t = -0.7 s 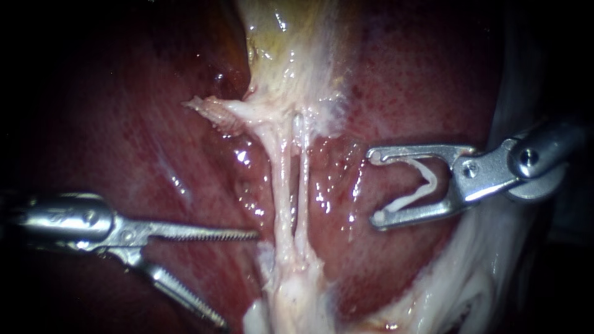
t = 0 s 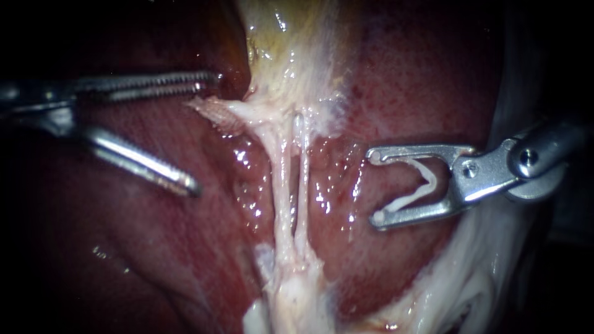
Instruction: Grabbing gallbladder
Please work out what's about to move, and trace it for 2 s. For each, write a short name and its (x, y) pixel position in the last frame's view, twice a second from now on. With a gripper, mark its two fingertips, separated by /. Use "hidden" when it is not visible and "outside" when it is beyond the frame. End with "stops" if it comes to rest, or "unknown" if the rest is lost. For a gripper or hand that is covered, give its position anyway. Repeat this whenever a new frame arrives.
yellowish gallbladder: (293, 63) (293, 63) (293, 63) (289, 58) (282, 51)
left gripper: (217, 81)/(197, 190) (236, 69)/(232, 148) (240, 99)/(236, 137) (221, 86)/(221, 101) (200, 59)/(199, 76)

